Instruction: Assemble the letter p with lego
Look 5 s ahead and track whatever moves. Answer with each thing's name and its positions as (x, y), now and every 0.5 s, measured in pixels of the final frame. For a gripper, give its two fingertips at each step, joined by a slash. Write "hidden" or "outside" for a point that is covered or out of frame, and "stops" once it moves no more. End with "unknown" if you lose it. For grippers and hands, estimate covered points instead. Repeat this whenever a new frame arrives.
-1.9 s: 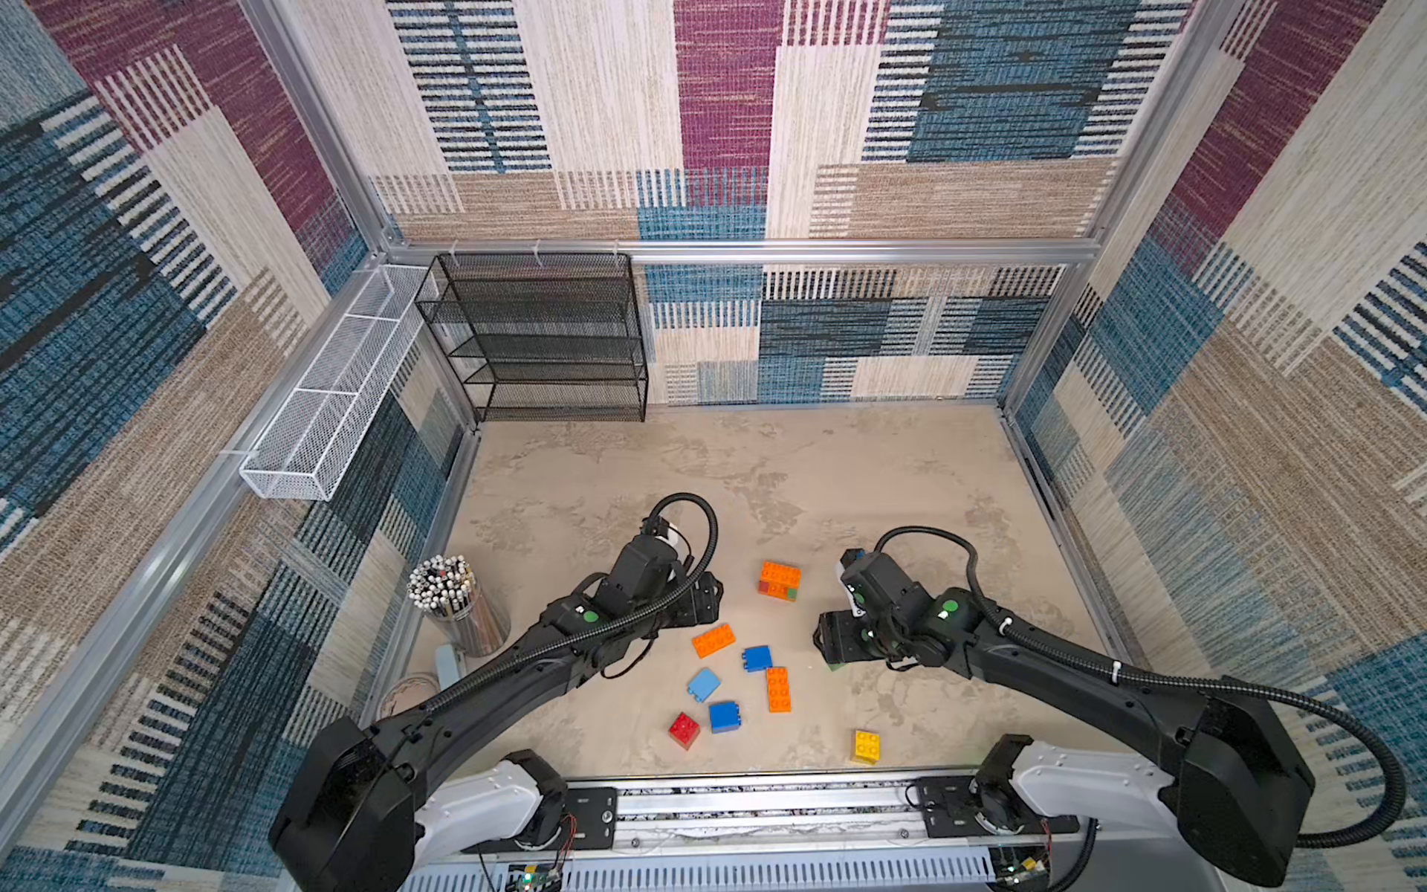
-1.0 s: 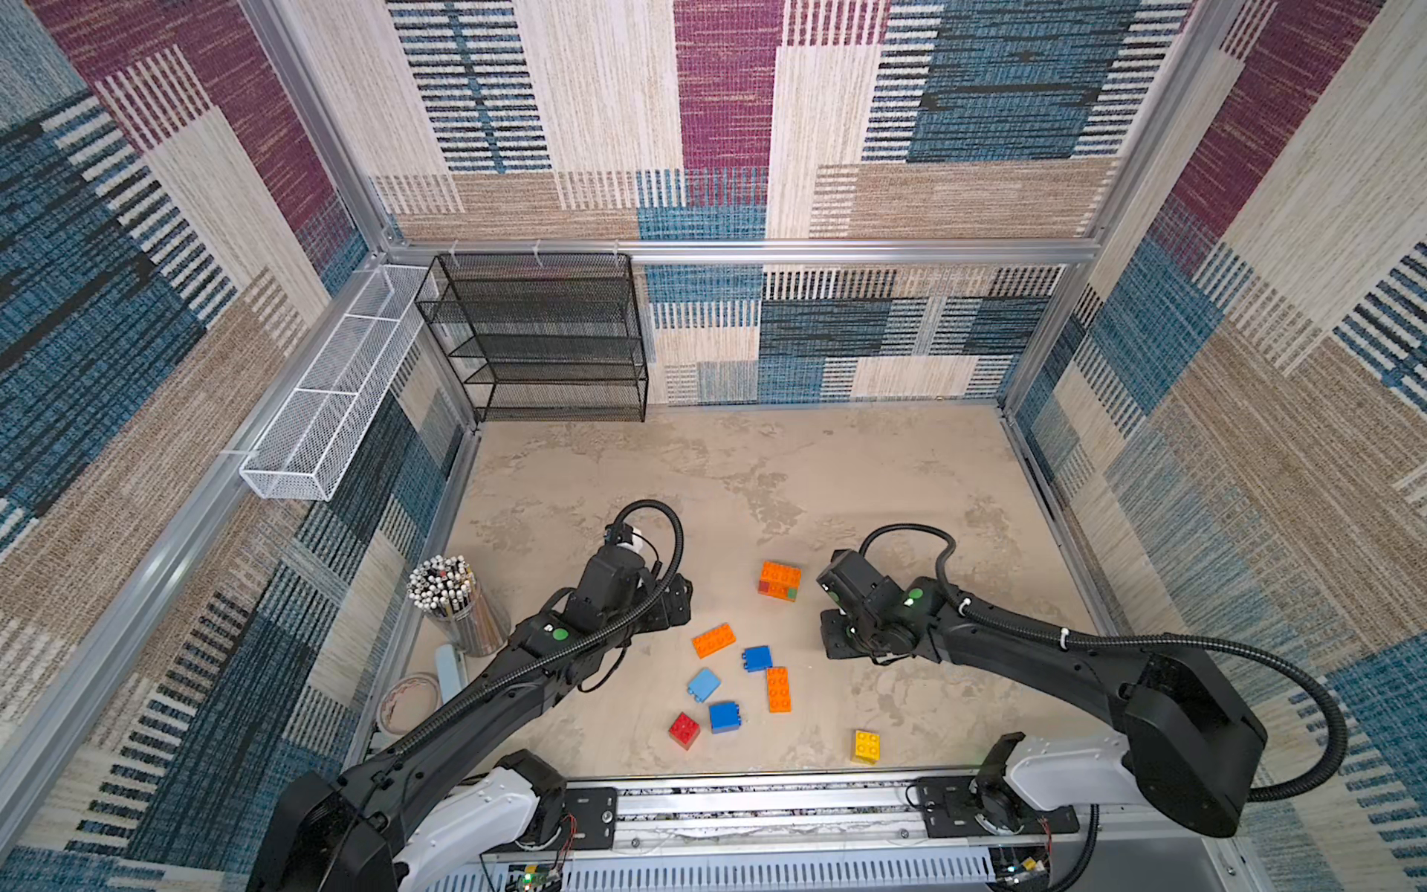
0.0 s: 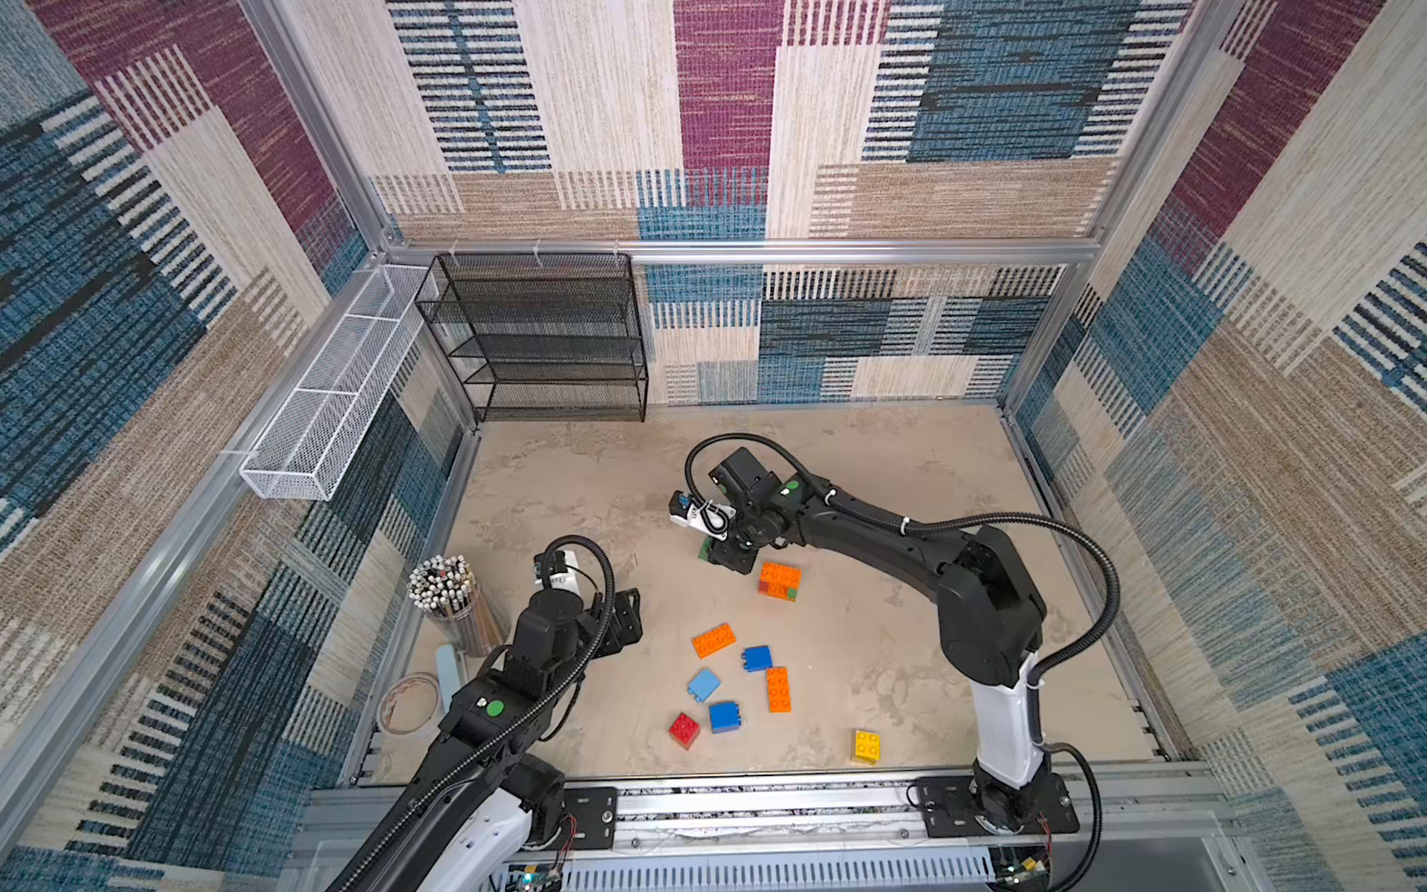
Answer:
robot's left gripper: (582, 608)/(636, 593) (577, 614)/(631, 599) (577, 615)/(631, 600) (576, 615)/(631, 600) (580, 613)/(635, 600) (579, 615)/(635, 601) (579, 616)/(635, 603) (597, 615)/(650, 603) (594, 612)/(647, 601) (593, 616)/(646, 605) (652, 590)/(686, 580)
robot's right gripper: (711, 559)/(719, 541) (716, 581)/(719, 563) (715, 575)/(721, 545) (765, 636)/(796, 607) (827, 724)/(876, 725) (850, 752)/(881, 757) (830, 719)/(853, 721) (731, 579)/(746, 565) (711, 553)/(721, 537) (717, 568)/(726, 551) (736, 566)/(745, 549)

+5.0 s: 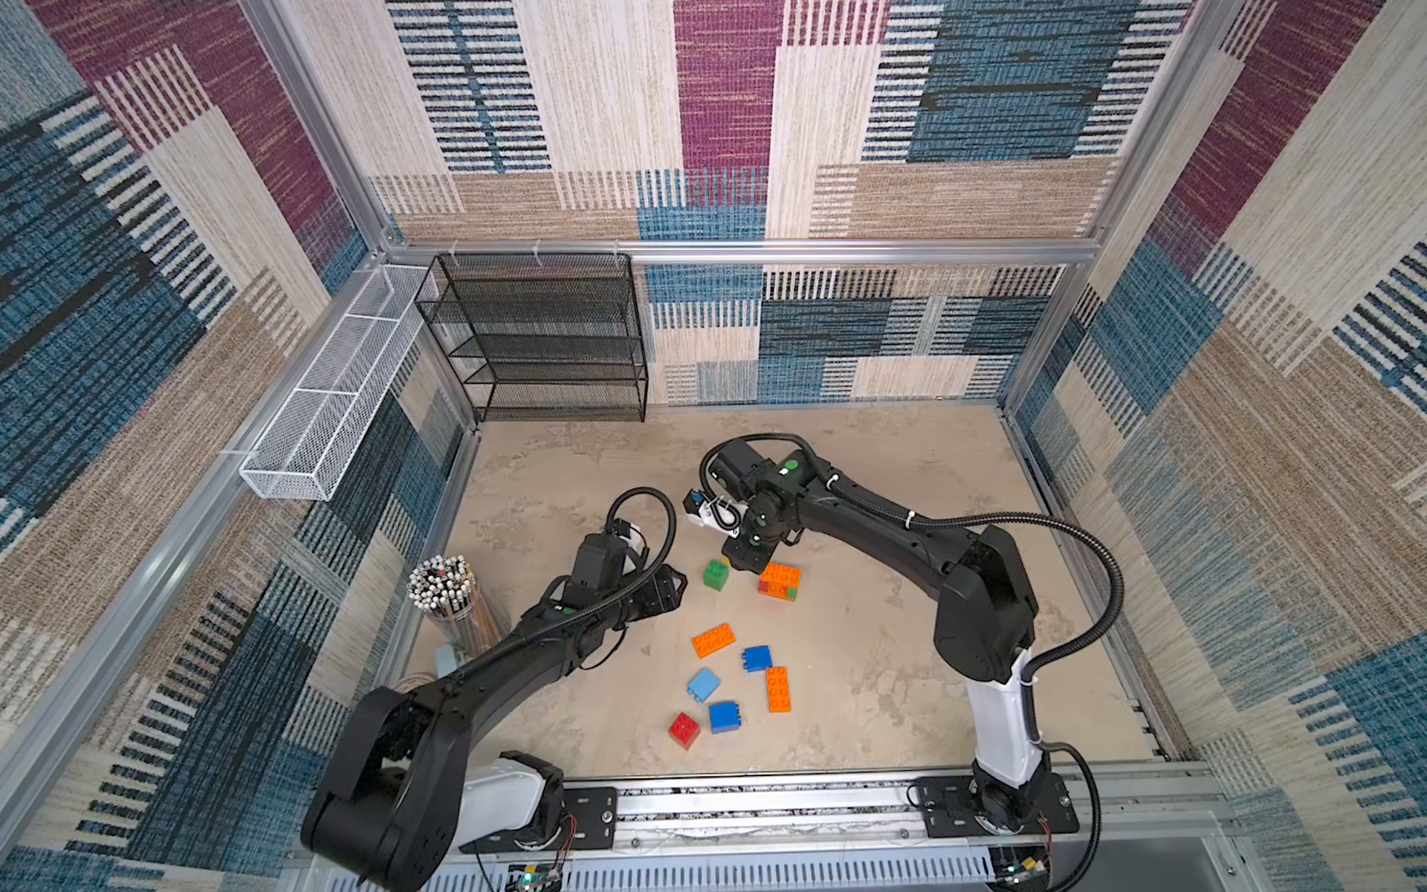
robot's left gripper: (652, 590)/(686, 580) (694, 566)/(713, 558) (719, 573)/(733, 567) (715, 578)/(733, 570) (635, 574)/(665, 562) (609, 602)/(646, 589) (607, 606)/(646, 594) (605, 611)/(644, 598) stops
robot's right gripper: (736, 566)/(745, 549) (756, 560)/(765, 544) (763, 558)/(773, 542) (763, 560)/(773, 544) (734, 577)/(743, 560) (733, 584)/(743, 568) (732, 586)/(743, 571) (733, 591)/(744, 576) (732, 592)/(744, 573) (731, 575)/(751, 544) (792, 589)/(810, 558)

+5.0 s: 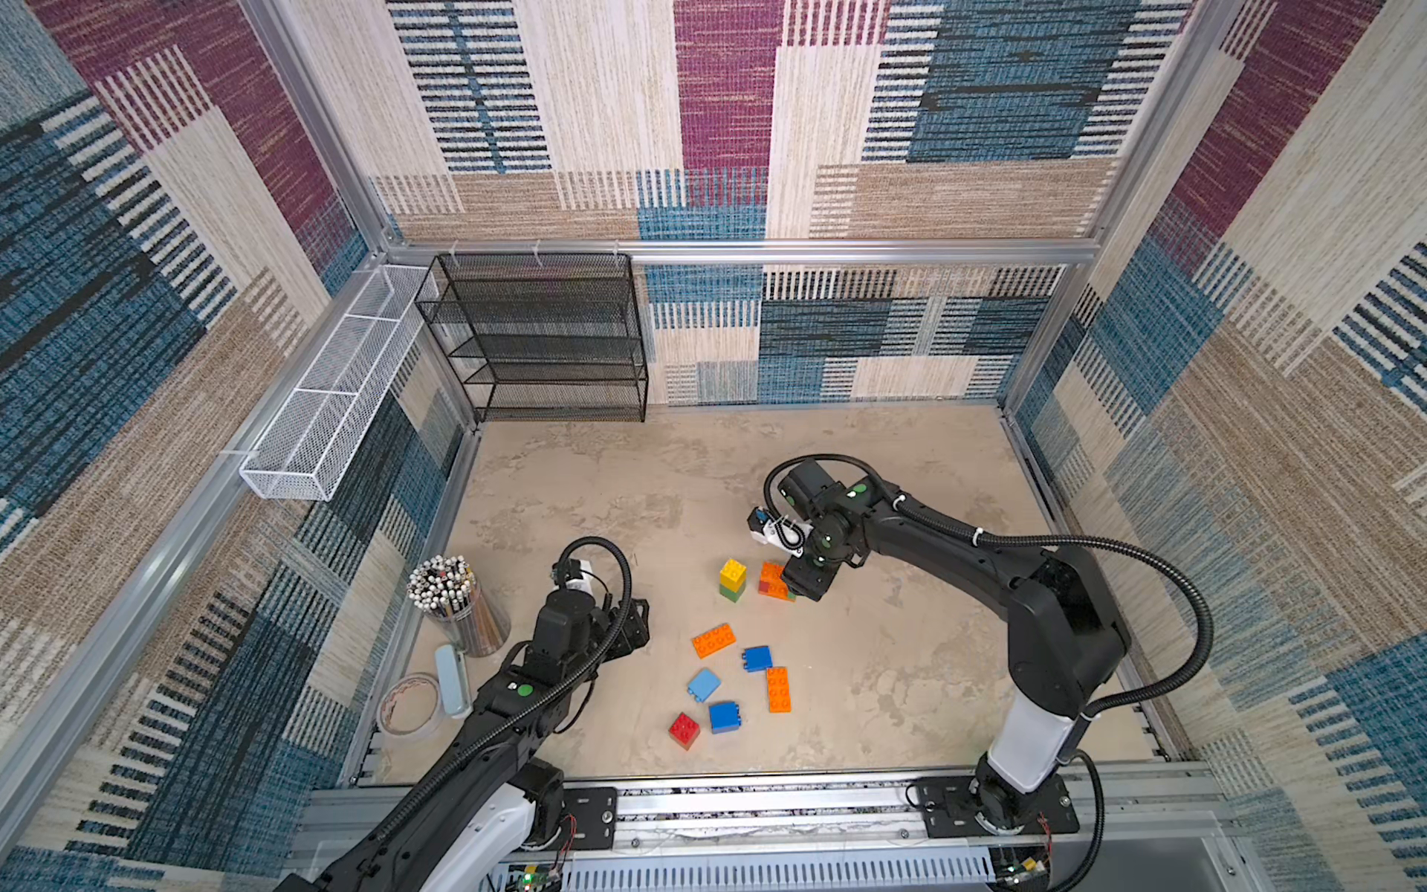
orange, red and green lego assembly: (778, 580) (778, 580) (777, 577) (773, 564) (754, 540) (740, 554) (741, 560) stops
robot's left gripper: (602, 618)/(645, 604) (601, 619)/(646, 605) (601, 618)/(648, 603) (612, 609)/(659, 595) (634, 585)/(680, 573) (654, 564)/(694, 555) (663, 559)/(701, 550) stops
robot's right gripper: (793, 590)/(810, 559) (787, 589)/(798, 561) (785, 589)/(792, 570) (782, 568)/(790, 551) (762, 547)/(773, 531) (749, 561)/(761, 546) (749, 570)/(761, 554) (745, 570)/(757, 555) (749, 573)/(761, 557) stops

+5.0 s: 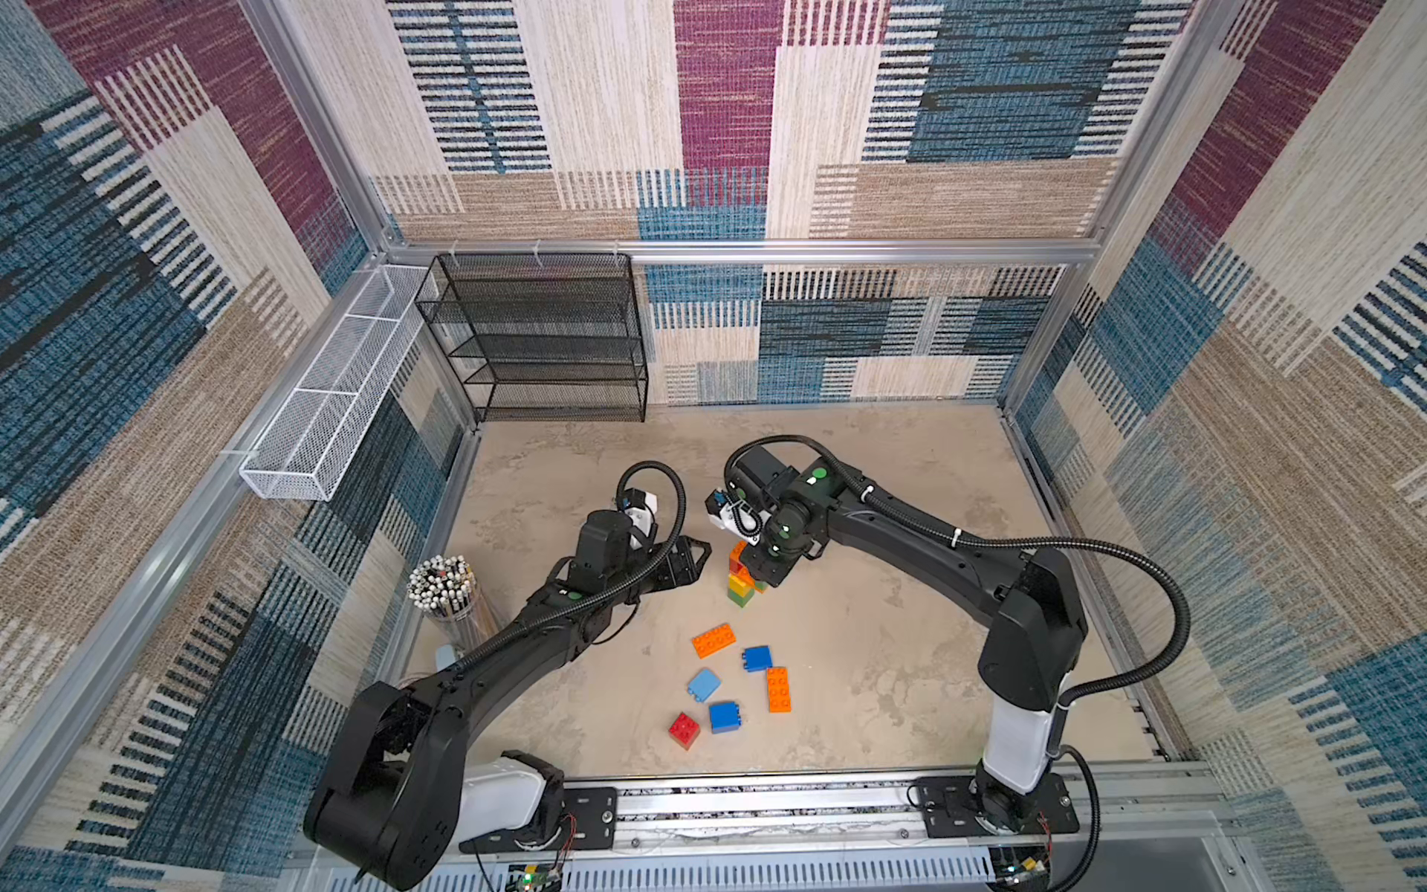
robot's left gripper: (672, 556)/(710, 548) (672, 557)/(711, 549) (681, 555)/(718, 549) (703, 551)/(730, 548) (716, 555)/(738, 553) (727, 555)/(744, 554) (735, 554)/(743, 553) (739, 555)/(748, 554) stops

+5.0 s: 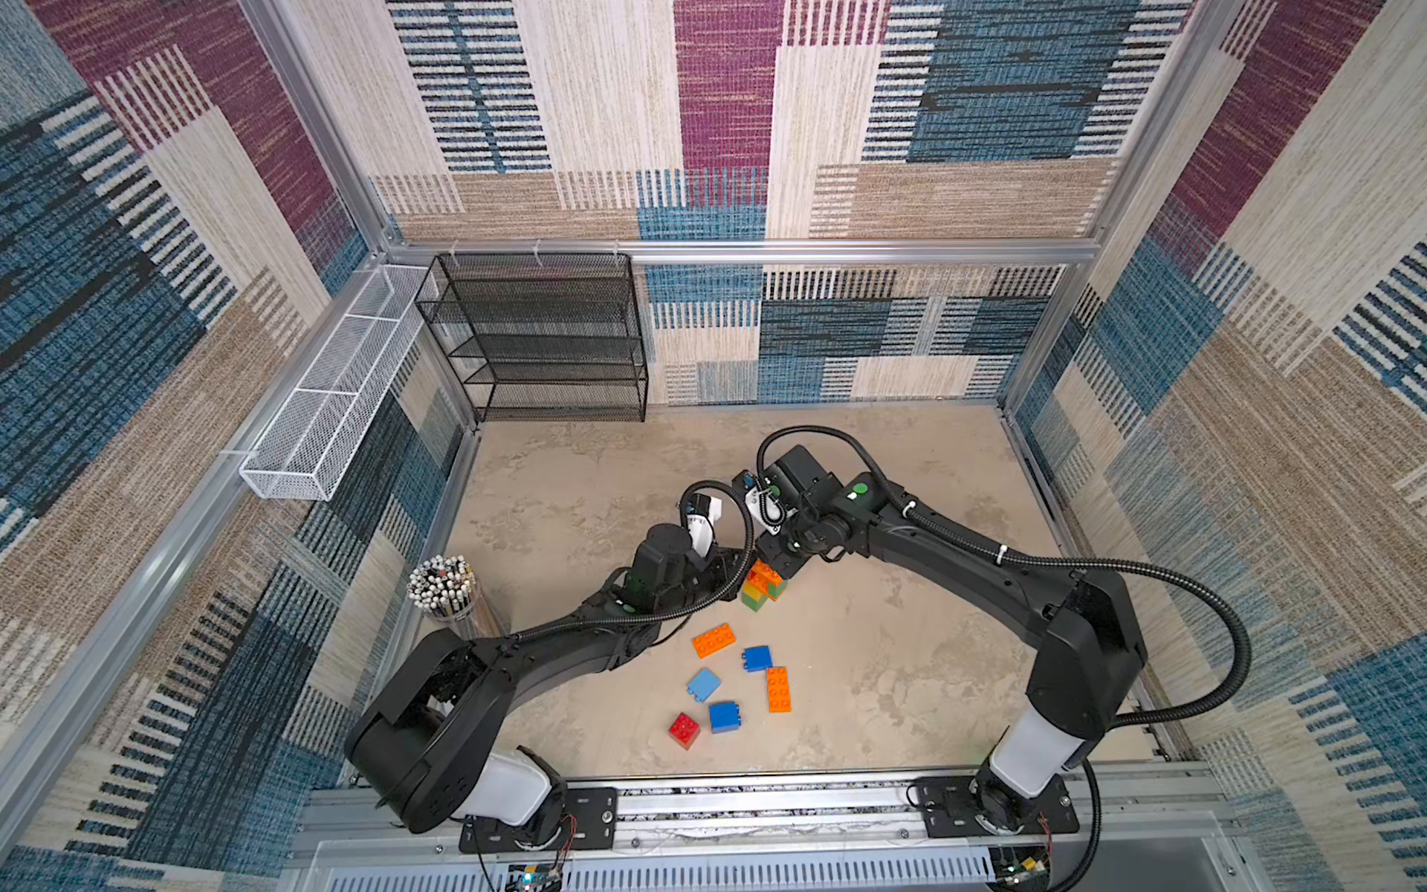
robot's left gripper: (747, 559)/(757, 560) (749, 559)/(758, 560) (747, 560)/(759, 561) (746, 560)/(759, 562) (719, 560)/(750, 567) (713, 573)/(738, 587) (728, 555)/(755, 563) (741, 558)/(757, 561) (747, 560)/(757, 562) (731, 560)/(758, 563) (712, 574)/(742, 588)
robot's right gripper: (761, 561)/(773, 549) (769, 573)/(790, 552) (771, 591)/(792, 568) (771, 587)/(783, 573) (774, 583)/(786, 569) (772, 584)/(784, 570) (769, 592)/(781, 577) (768, 591)/(781, 576) (770, 589)/(782, 574) (771, 591)/(783, 576) (765, 575)/(778, 561)

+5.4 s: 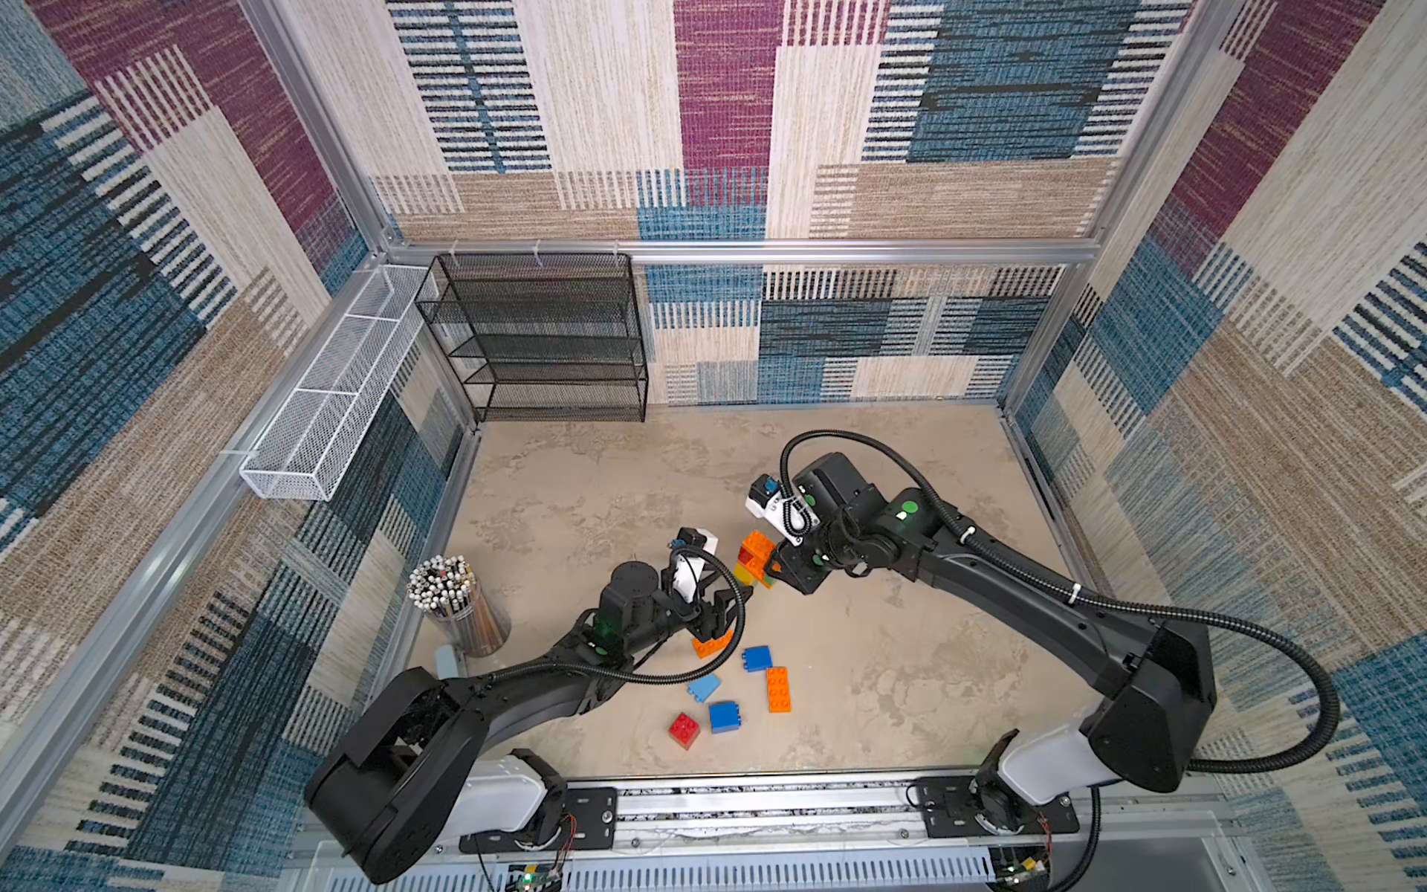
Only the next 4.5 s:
green square lego brick: (742, 586) (742, 589) (742, 591) (741, 593) hidden hidden hidden (647, 586) stops
yellow square lego brick: (747, 575) (747, 578) (746, 580) (745, 582) hidden hidden hidden (651, 564) (645, 562) (640, 570)
orange, red and green lego assembly: (758, 557) (757, 560) (755, 563) (754, 568) (745, 555) (734, 536) (706, 523) (665, 528) (654, 533) (649, 543)
robot's left gripper: (724, 568)/(751, 590) (733, 574)/(756, 596) (740, 579)/(755, 593) (733, 583)/(748, 597) (734, 583)/(749, 599) (733, 567)/(748, 581) (671, 554)/(690, 559) (643, 567)/(662, 569) (637, 565)/(655, 565) (634, 576)/(652, 575)
robot's right gripper: (767, 570)/(780, 556) (764, 574)/(777, 560) (764, 577)/(777, 564) (762, 583)/(775, 570) (768, 591)/(781, 578) (787, 547)/(819, 522) (830, 543)/(869, 526) (829, 579)/(863, 562) (826, 586)/(860, 570) (826, 592)/(859, 576)

